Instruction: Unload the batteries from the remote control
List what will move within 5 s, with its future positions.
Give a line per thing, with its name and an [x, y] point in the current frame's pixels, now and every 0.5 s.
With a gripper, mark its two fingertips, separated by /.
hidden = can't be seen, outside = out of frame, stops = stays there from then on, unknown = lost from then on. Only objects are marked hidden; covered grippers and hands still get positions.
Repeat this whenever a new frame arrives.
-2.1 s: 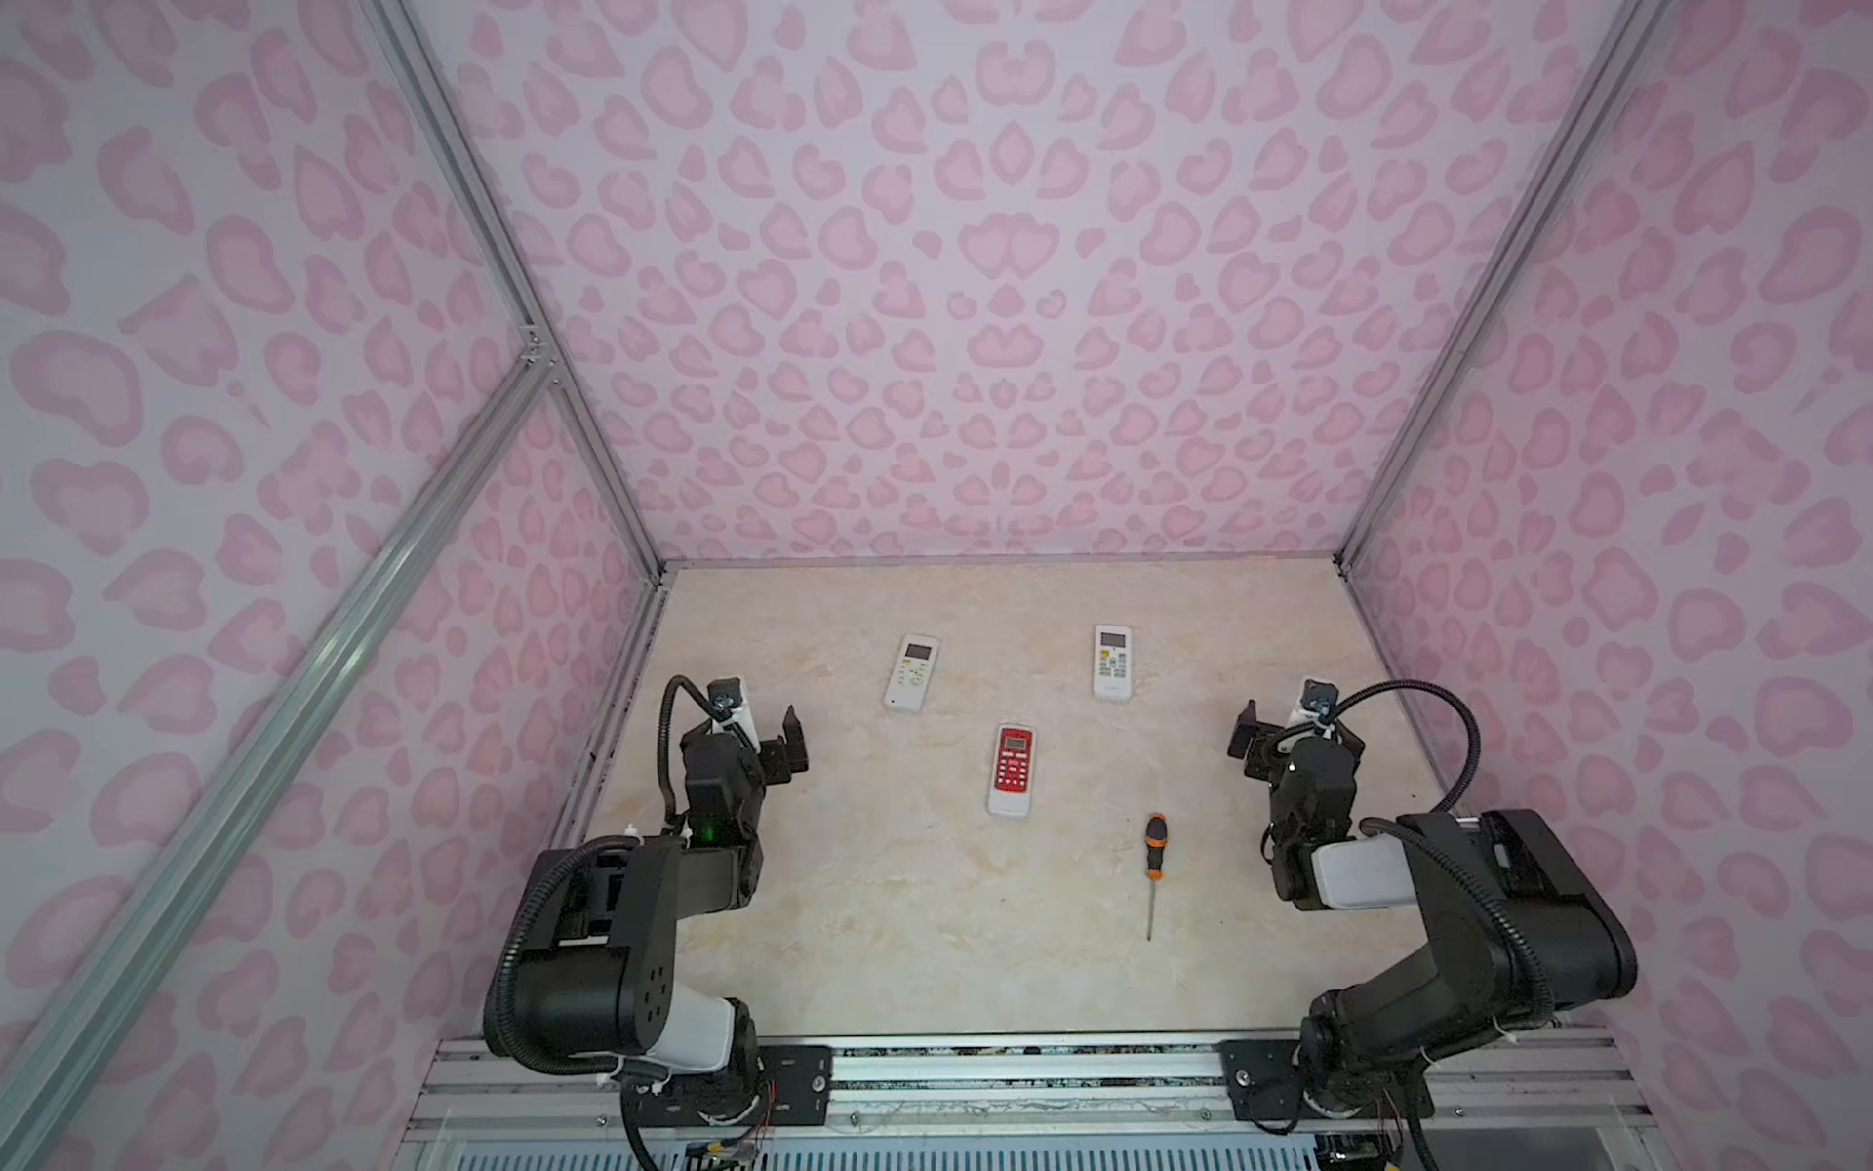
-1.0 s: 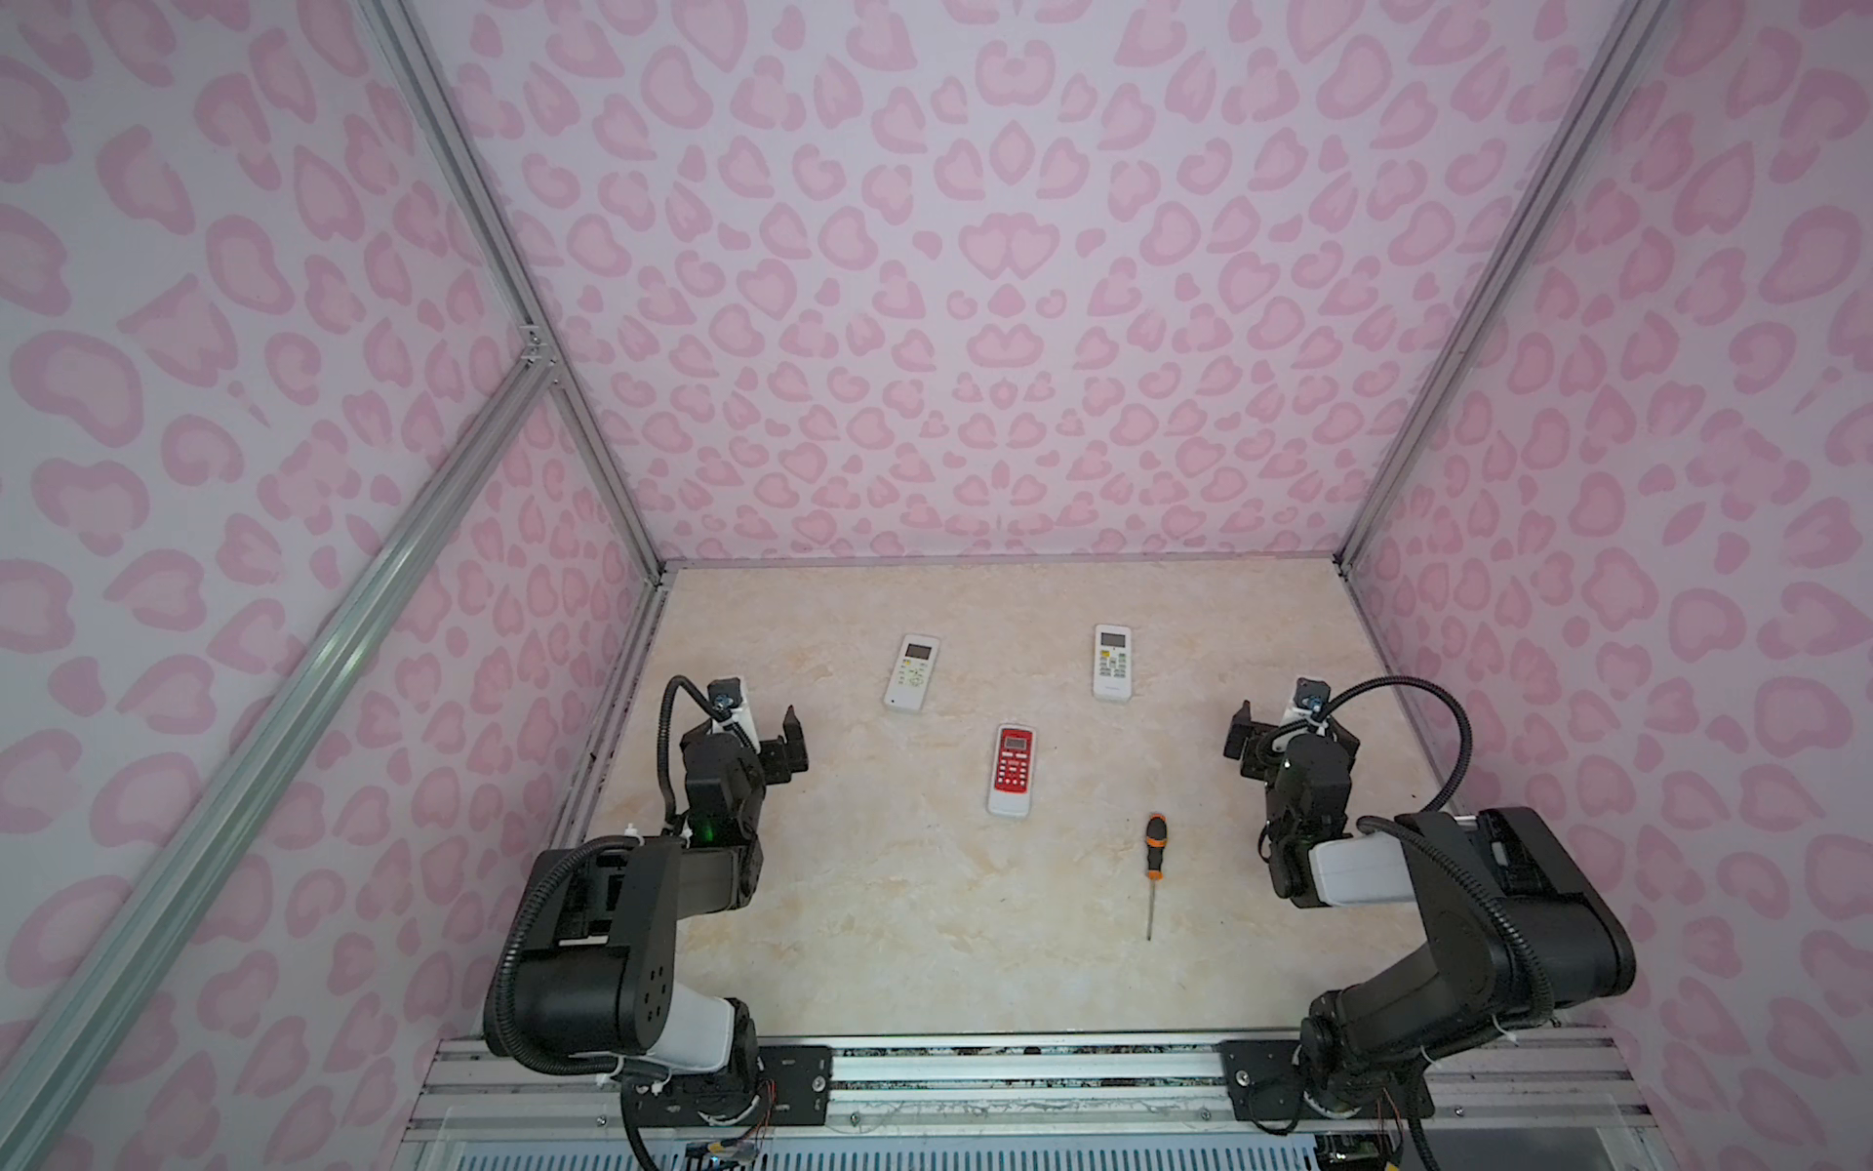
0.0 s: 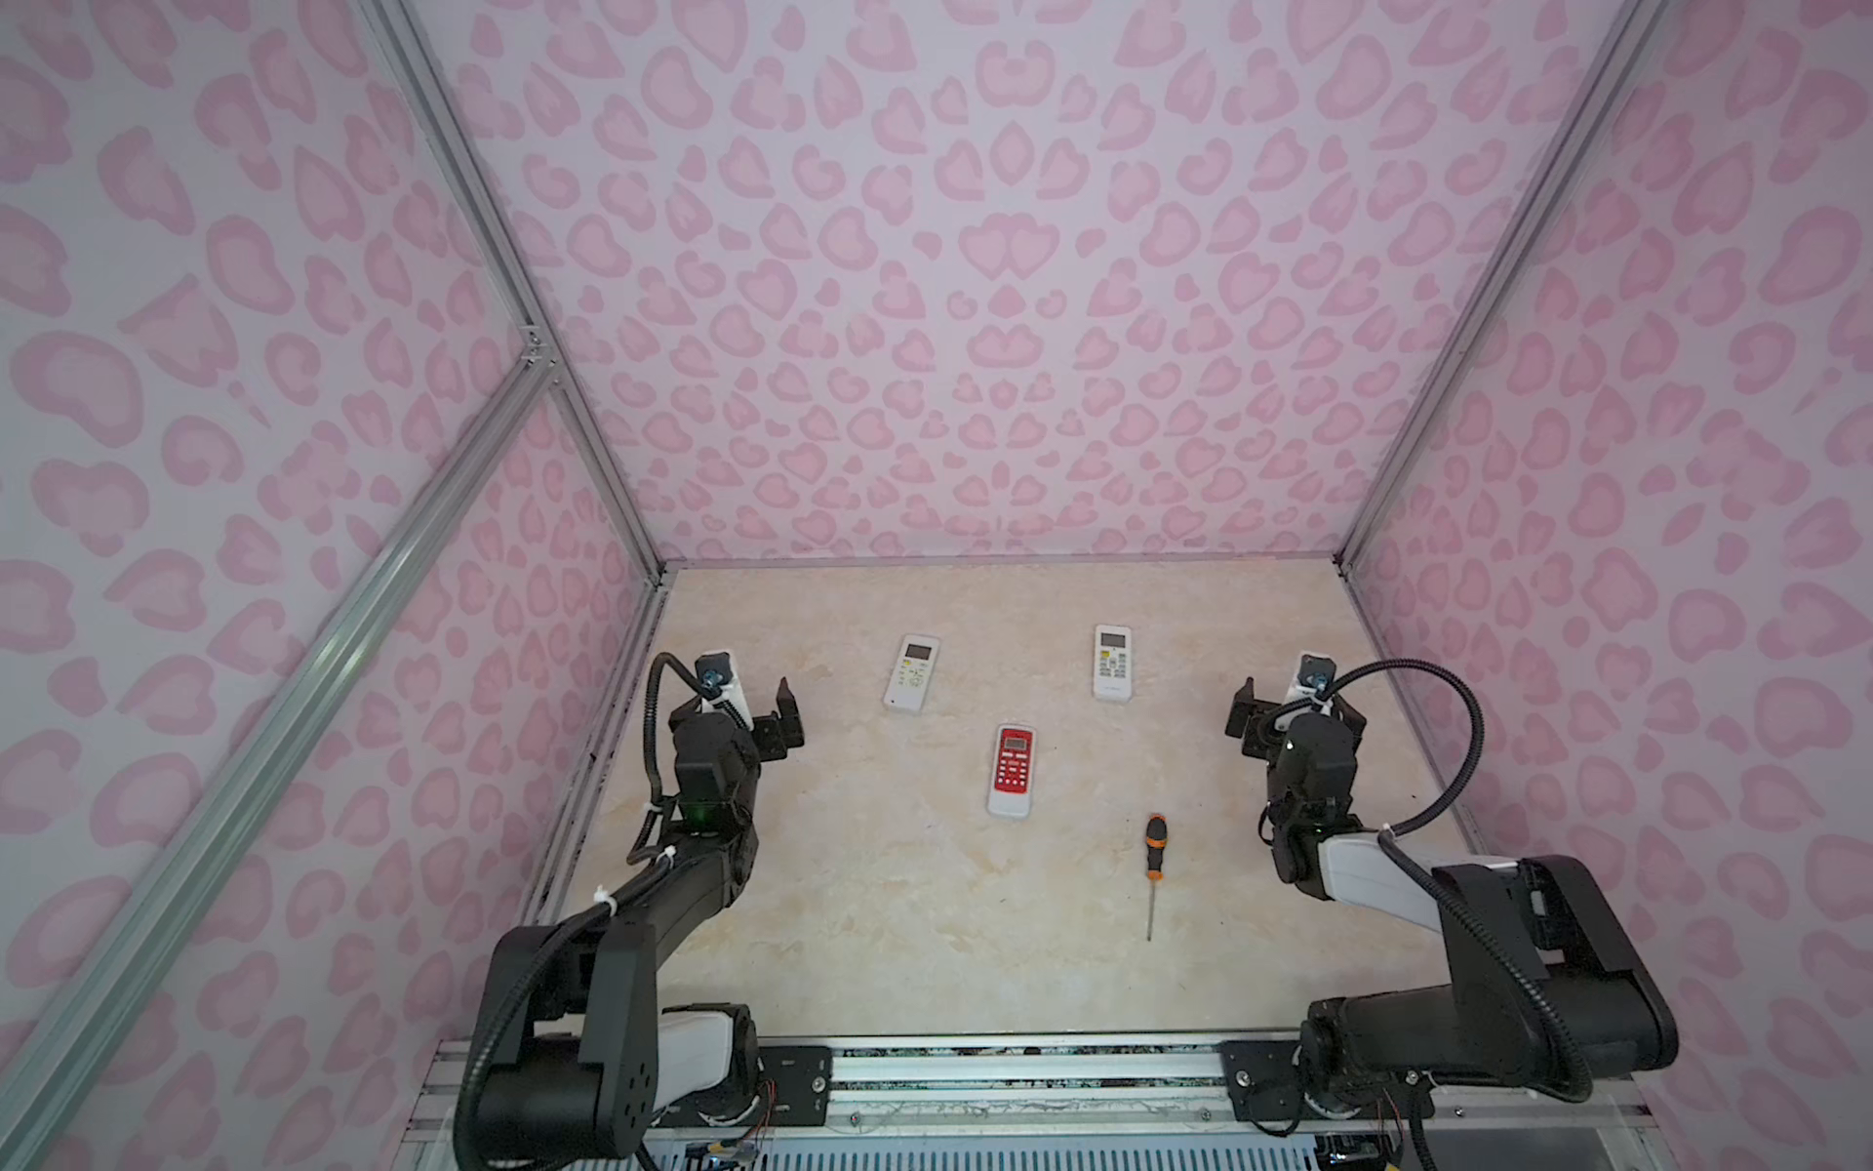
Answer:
robot's left gripper: [709, 691]/[782, 681] [816, 696]/[871, 685] [976, 737]/[1042, 746] [984, 758]/[1041, 767] [993, 766]/[1031, 767] [985, 782]/[1023, 776] [999, 790]/[1033, 778] [1002, 785]/[1036, 772] [992, 777]/[1043, 762] [916, 738]/[958, 712] [926, 766]/[951, 739]
robot's right gripper: [1249, 681]/[1328, 696] [1112, 728]/[1180, 728] [1081, 798]/[1137, 805] [1087, 813]/[1140, 821] [1062, 819]/[1110, 827] [1029, 818]/[1070, 828] [1023, 820]/[1057, 832] [1005, 814]/[1022, 820] [1004, 812]/[1010, 813] [1004, 810]/[1012, 806] [988, 823]/[994, 816]

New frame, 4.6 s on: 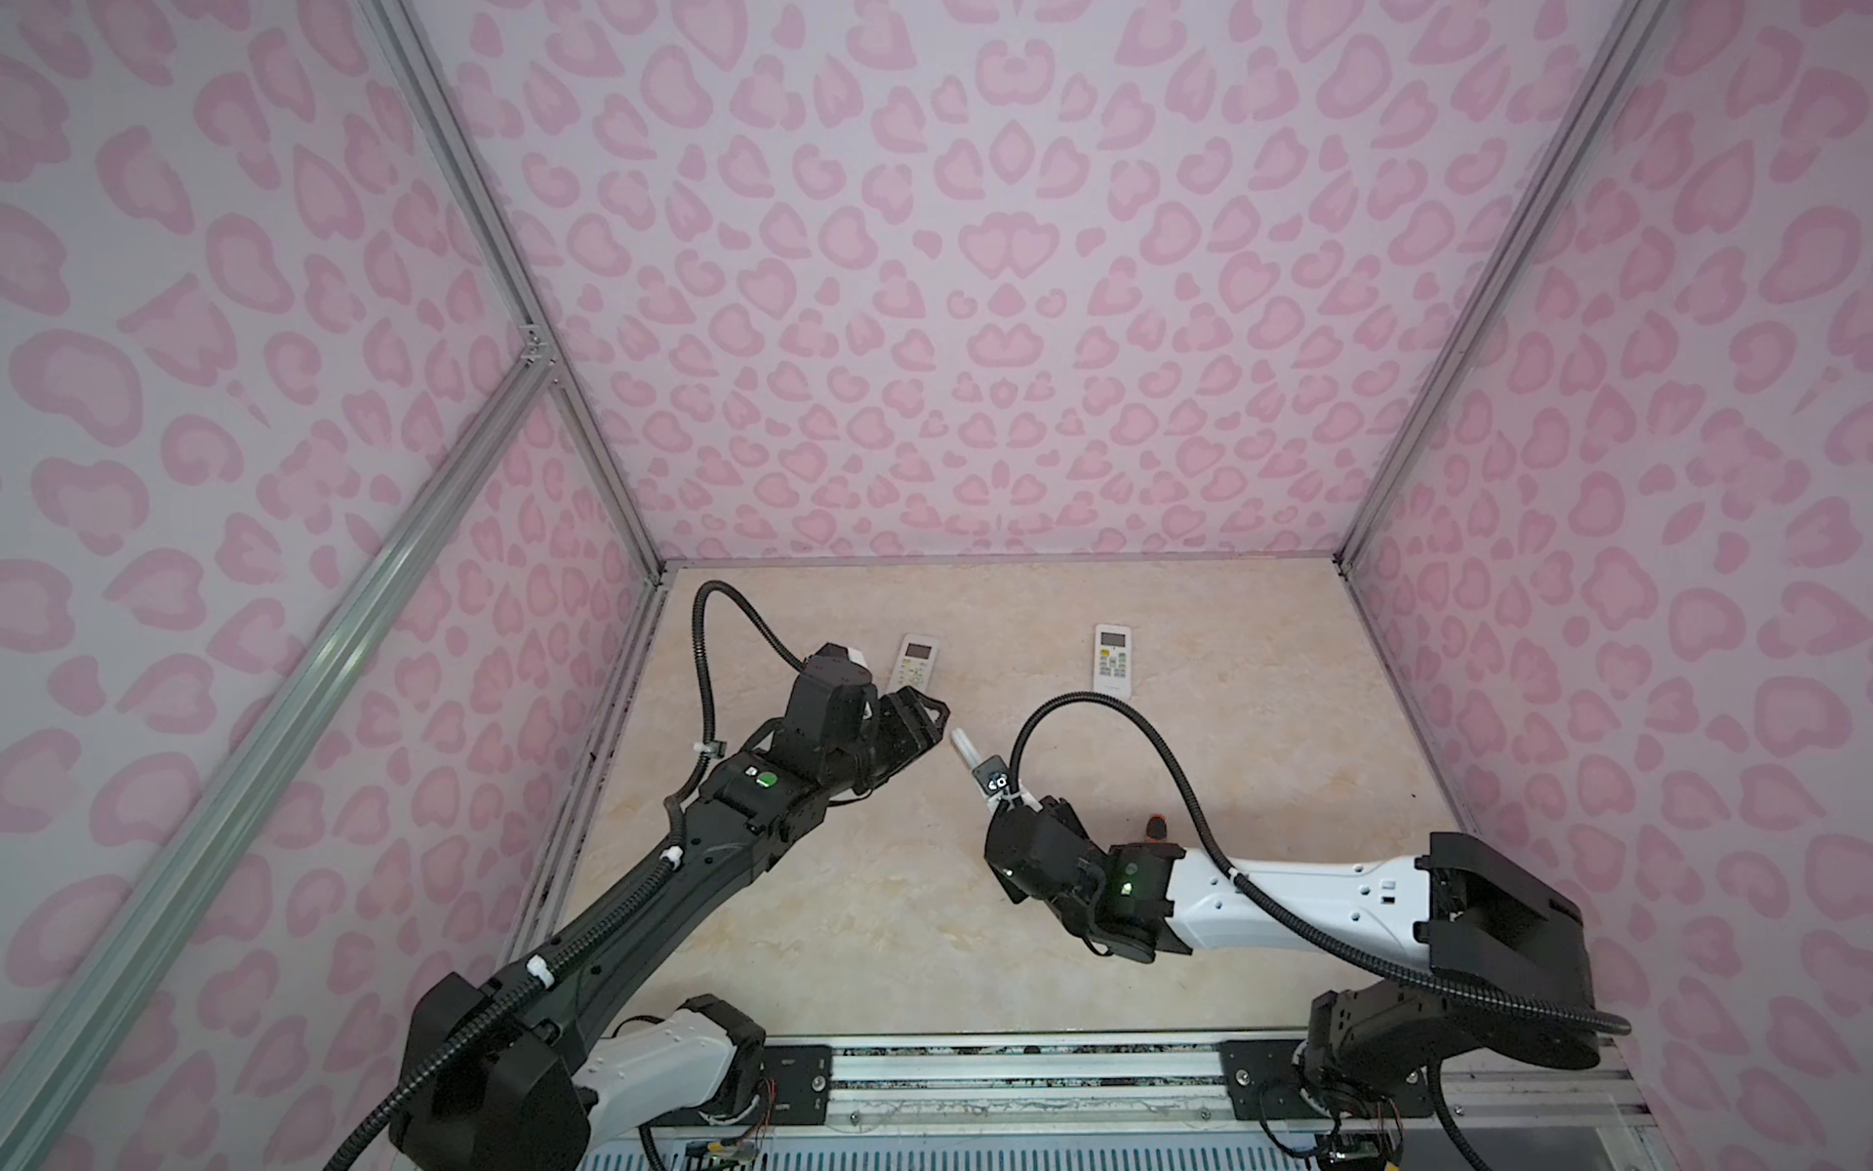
red and white remote control: [980, 767] [972, 777] [963, 787] [948, 783] [939, 774] stops
white battery cover: hidden hidden hidden [972, 802] [973, 795] [974, 784] [971, 775] [965, 769] [966, 767] [969, 764] [995, 746]
robot's left gripper: [912, 738]/[948, 710] [929, 769]/[949, 747] [939, 772]/[945, 764] [920, 752]/[927, 746] [903, 751]/[908, 747] [908, 742]/[912, 737] [900, 739]/[904, 734] stops
robot's right gripper: [1002, 815]/[1009, 810] [985, 825]/[992, 818] [983, 833]/[1003, 808] [980, 807]/[1024, 780] [990, 782]/[1027, 785] [972, 774]/[997, 785] [968, 763]/[981, 774] stops

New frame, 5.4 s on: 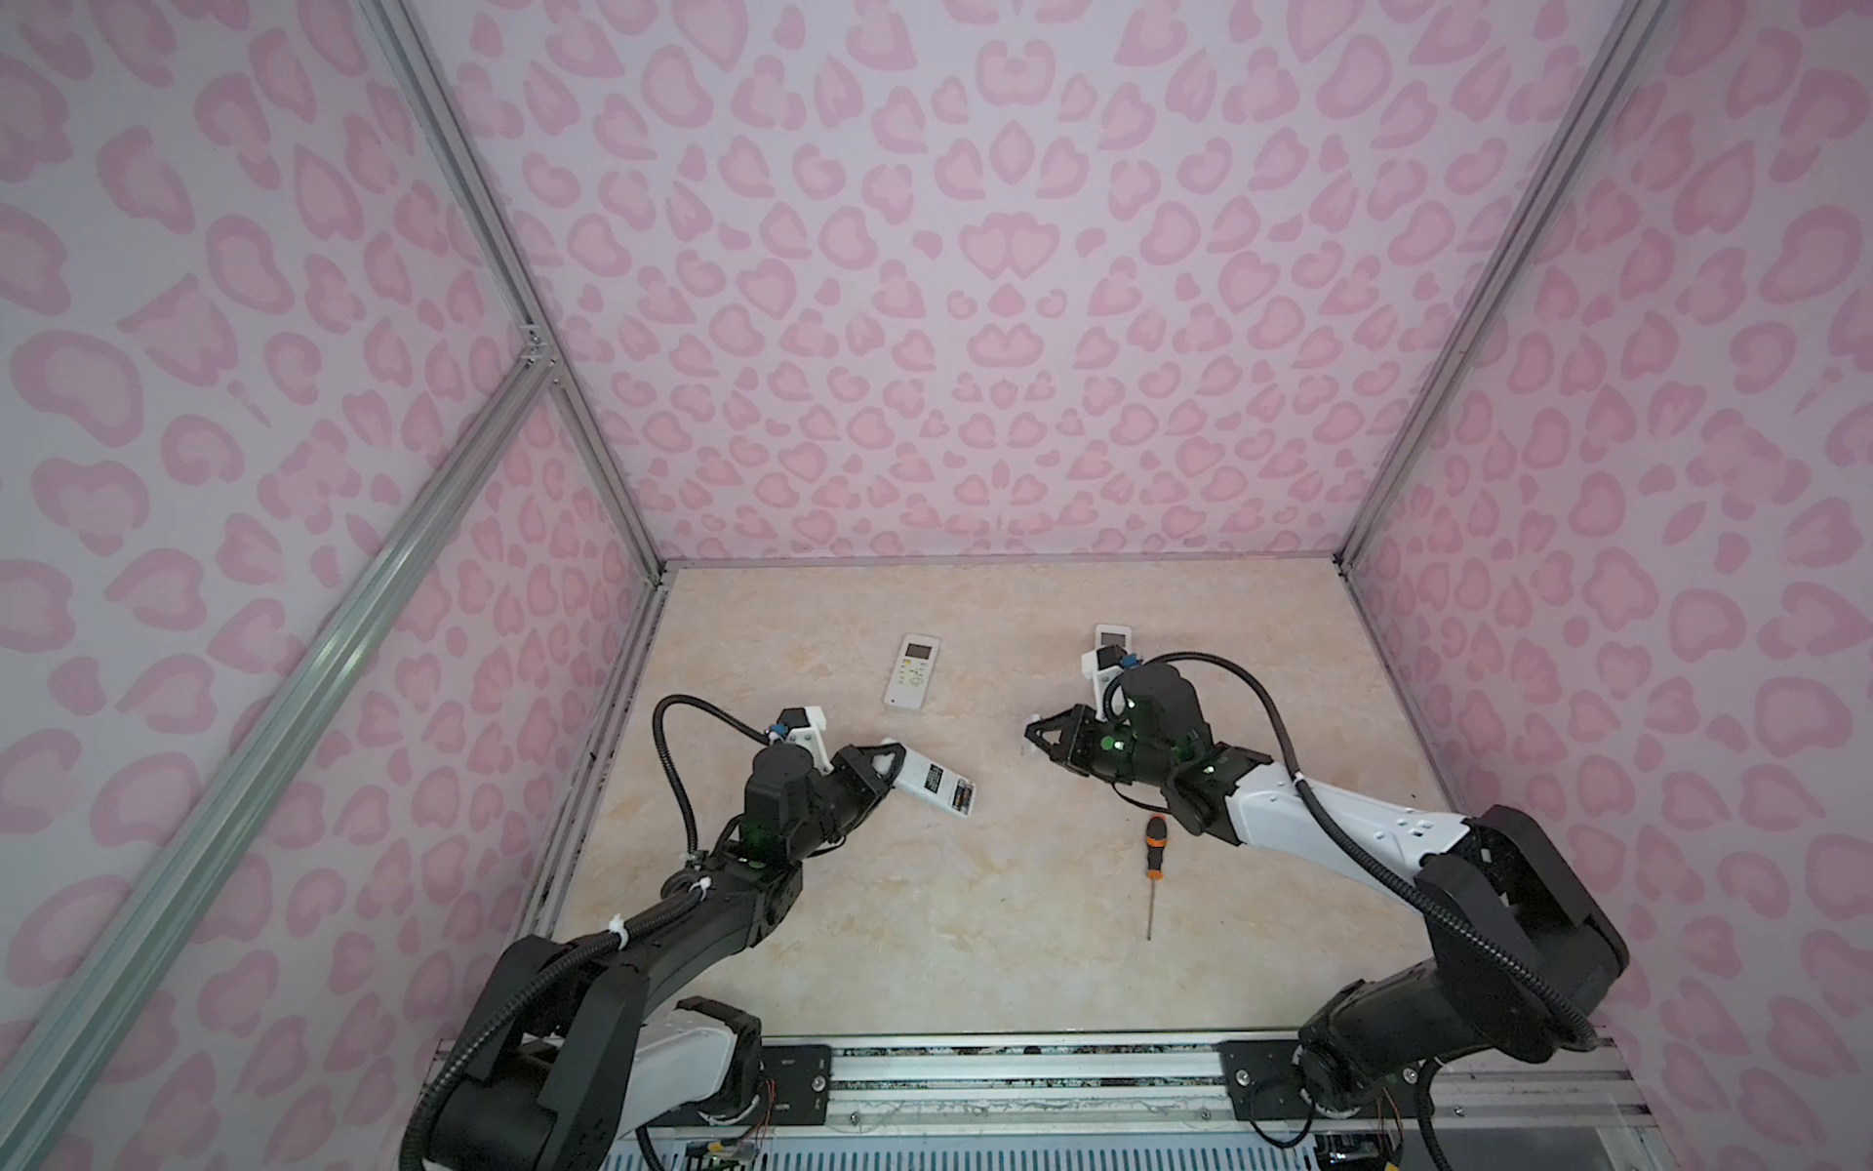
red and white remote control: [928, 779] [958, 799] [962, 798] [957, 805] [957, 805] [957, 805] hidden hidden hidden hidden hidden
white battery cover: [1033, 723] hidden [1112, 782] stops
orange and black screwdriver: [1153, 869] [1153, 869] [1153, 869] [1153, 869] [1152, 868] [1141, 837] [1118, 785] [1094, 744] stops
robot's left gripper: [898, 757]/[903, 751] [933, 775]/[938, 768] [923, 788]/[942, 763] [892, 787]/[948, 760] [863, 766]/[935, 760] [870, 761]/[936, 761] [998, 778]/[1060, 804] [1026, 772]/[1069, 792] [1062, 788]/[1084, 795] [1082, 799]/[1084, 800] [1049, 788]/[1081, 803]
robot's right gripper: [1029, 732]/[1030, 732] [1103, 768]/[1113, 767] [1127, 780]/[1156, 779] [1144, 835]/[1180, 840] [1139, 840]/[1162, 845] [1142, 809]/[1151, 811] [1111, 737]/[1120, 740] [1080, 704]/[1087, 703] [1079, 718]/[1087, 720] [1074, 714]/[1095, 724] [1068, 717]/[1075, 721]

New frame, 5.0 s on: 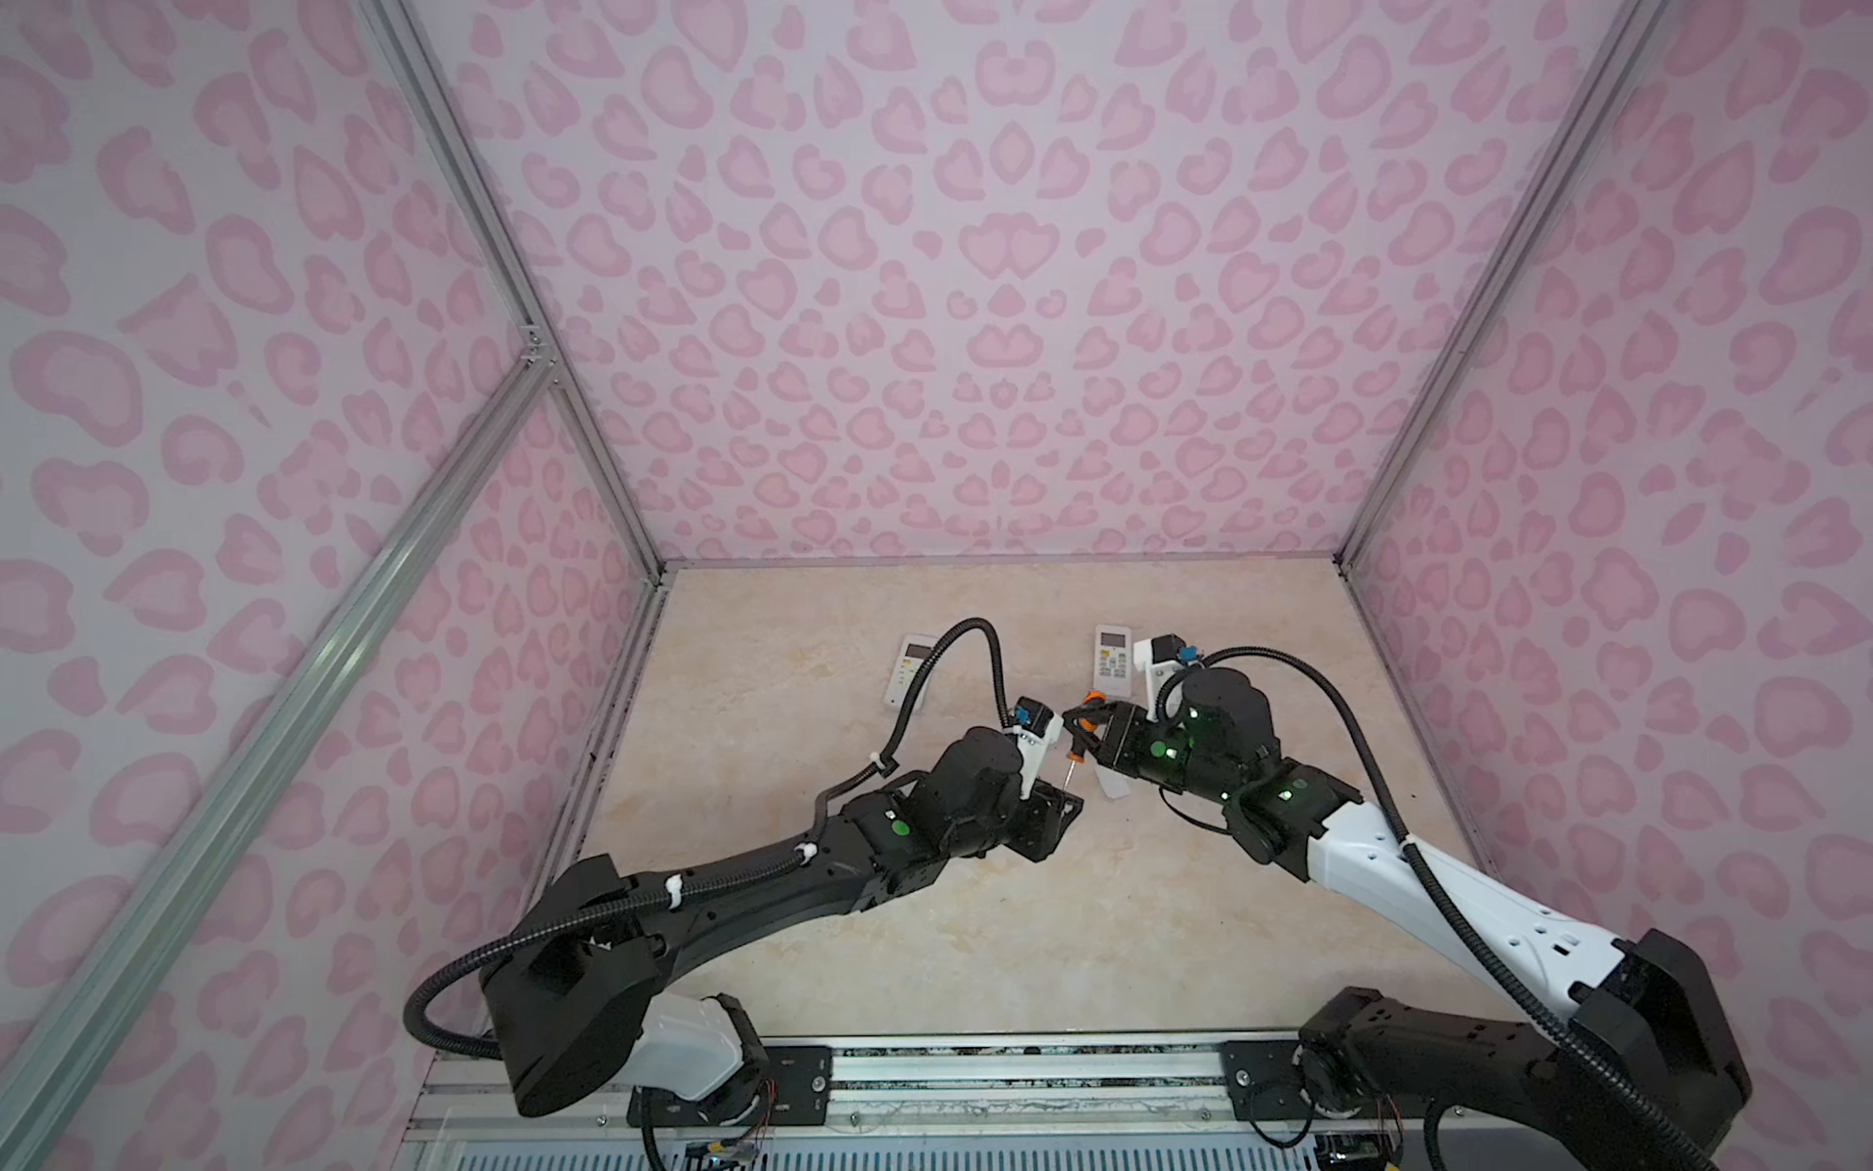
orange and black screwdriver: [1080, 747] [1042, 714] [1036, 708] [1016, 694] [1027, 711] [1031, 721] [1054, 742] [1041, 759] [1034, 771] stops
robot's left gripper: [1049, 788]/[1081, 803] [1008, 745]/[1036, 766] [1046, 763]/[1055, 775] [1036, 761]/[1038, 763] [1017, 764]/[1019, 765] [998, 762]/[1015, 775] [903, 818]/[939, 812] [945, 820]/[964, 810] [947, 796]/[972, 783] [928, 825]/[954, 808] [941, 800]/[968, 786]
robot's right gripper: [1068, 717]/[1075, 721] [1020, 691]/[1025, 684] [1018, 689]/[1018, 681] [1027, 669]/[1039, 653] [1012, 680]/[1034, 677] [1011, 692]/[1020, 690] [1051, 716]/[1062, 714] [1032, 732]/[1044, 730] [1027, 743]/[1038, 741] [1014, 767]/[1026, 764] [1011, 763]/[1023, 760]

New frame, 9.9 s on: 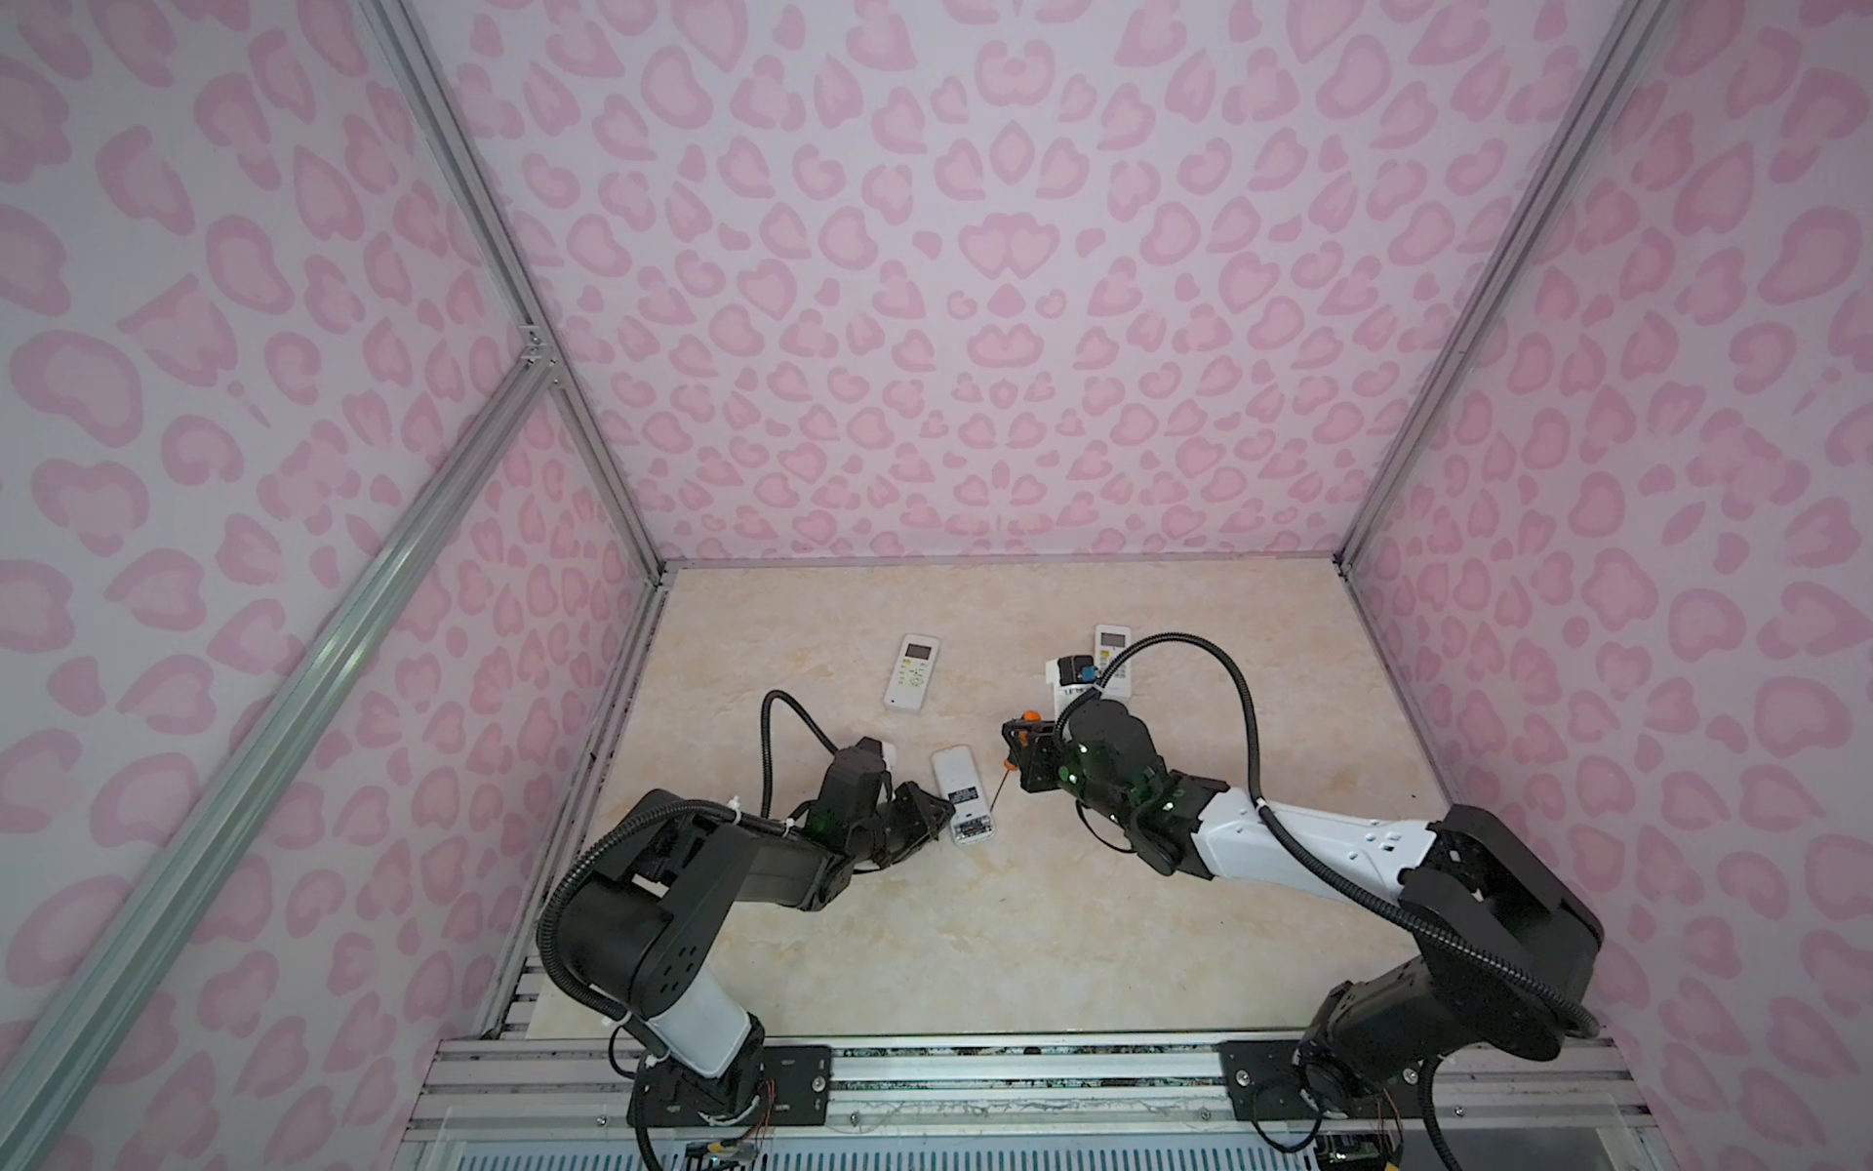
orange and black screwdriver: [1013, 761] [982, 775] [975, 779] [977, 779] [986, 773] [978, 775] [965, 776] [963, 781] [971, 782] [988, 776] [904, 918]
small black battery: [972, 828] [972, 828] [972, 828] [972, 828] [972, 828] [972, 828] [972, 828] [972, 828] [985, 831] [975, 908] [944, 984]
robot's right gripper: [1007, 728]/[1019, 727] [970, 746]/[982, 743] [961, 752]/[973, 749] [964, 753]/[976, 749] [977, 746]/[990, 742] [981, 741]/[994, 736] [947, 755]/[959, 749] [947, 760]/[959, 753] [963, 744]/[976, 737] [982, 734]/[995, 727] [879, 907]/[886, 895]

